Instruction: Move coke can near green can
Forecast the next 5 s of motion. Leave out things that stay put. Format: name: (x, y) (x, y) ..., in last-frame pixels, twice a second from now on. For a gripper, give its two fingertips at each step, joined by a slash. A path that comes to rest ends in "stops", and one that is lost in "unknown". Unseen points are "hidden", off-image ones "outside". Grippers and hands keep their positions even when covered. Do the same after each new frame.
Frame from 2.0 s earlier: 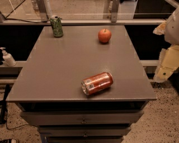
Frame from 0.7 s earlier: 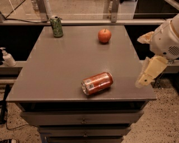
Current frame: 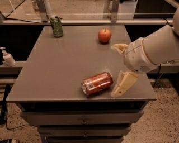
red coke can: (97, 84) (97, 84) (97, 84) (97, 80) (98, 77) (98, 70) (94, 67) (87, 57) (81, 47) (76, 43) (70, 39)
robot gripper: (113, 96)/(111, 47) (106, 98)/(102, 52) (101, 97)/(98, 61) (100, 89)/(100, 68) (102, 85)/(103, 66) (102, 79)/(103, 62) (98, 75)/(99, 59) (90, 65)/(92, 50) (85, 56)/(86, 40) (79, 51)/(81, 37) (74, 46)/(76, 33)

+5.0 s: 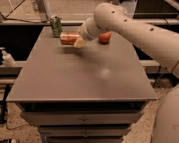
red coke can: (70, 39) (66, 36) (62, 36) (61, 36) (60, 36) (60, 35) (61, 36) (61, 36) (61, 37) (61, 37) (62, 35)
robot gripper: (74, 46)/(76, 33) (70, 43)/(72, 31) (66, 42)/(67, 30) (65, 42)/(66, 30) (63, 42)/(65, 30) (64, 43)/(65, 28) (65, 48)/(65, 26) (65, 48)/(65, 26) (65, 49)/(65, 25) (64, 48)/(65, 25) (65, 43)/(65, 24)

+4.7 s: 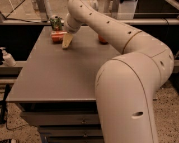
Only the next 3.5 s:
red coke can: (61, 37) (63, 34) (65, 35) (67, 38) (66, 38) (66, 38) (66, 38) (67, 37)
robot gripper: (64, 47)/(65, 25) (65, 40)/(66, 24) (68, 39)/(68, 20) (72, 39)/(71, 16) (76, 36)/(76, 12) (83, 33)/(83, 9) (92, 31)/(93, 5) (101, 32)/(102, 4)

